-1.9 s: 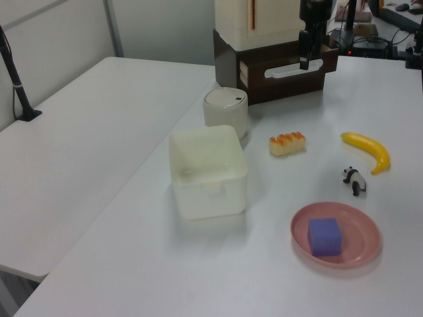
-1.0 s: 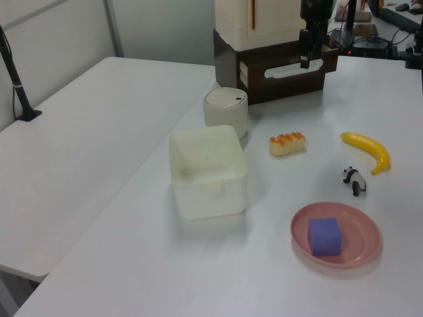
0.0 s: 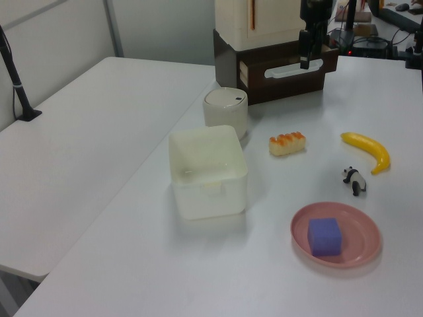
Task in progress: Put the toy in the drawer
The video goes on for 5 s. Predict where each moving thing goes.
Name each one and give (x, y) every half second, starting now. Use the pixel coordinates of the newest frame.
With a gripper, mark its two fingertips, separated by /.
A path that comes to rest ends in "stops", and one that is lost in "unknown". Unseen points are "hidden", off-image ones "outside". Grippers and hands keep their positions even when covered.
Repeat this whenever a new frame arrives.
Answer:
black and white toy panda: (355, 181) (355, 181) (355, 181) (355, 181) (355, 181) (355, 181) (355, 181) (355, 181) (355, 182) (343, 167) (314, 119)
gripper: (316, 55)/(305, 68) (313, 60)/(302, 73) (304, 74)/(295, 88) (306, 79)/(297, 93) (325, 92)/(316, 107) (346, 120)/(338, 138) (355, 146)/(344, 162) (353, 162)/(338, 177) (356, 176)/(346, 186) (344, 169)/(337, 176) (308, 115)/(304, 121)

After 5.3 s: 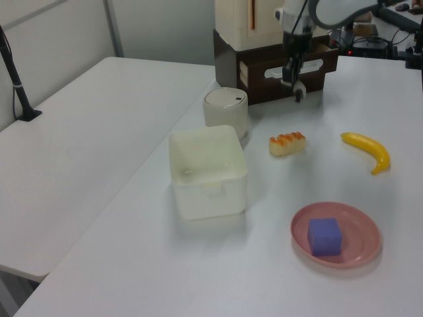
black and white toy panda: (296, 89) (288, 63) (282, 47) (284, 57) (284, 57) (284, 57) (284, 57) (284, 57) (284, 58) (290, 61) hidden
gripper: (293, 83)/(289, 89) (281, 47)/(277, 53) (282, 40)/(279, 49) (280, 35)/(275, 51) (282, 43)/(276, 59) (297, 35)/(293, 53) (299, 35)/(295, 54) (297, 40)/(293, 59) (291, 37)/(287, 57) (294, 30)/(289, 49) (281, 43)/(273, 62)

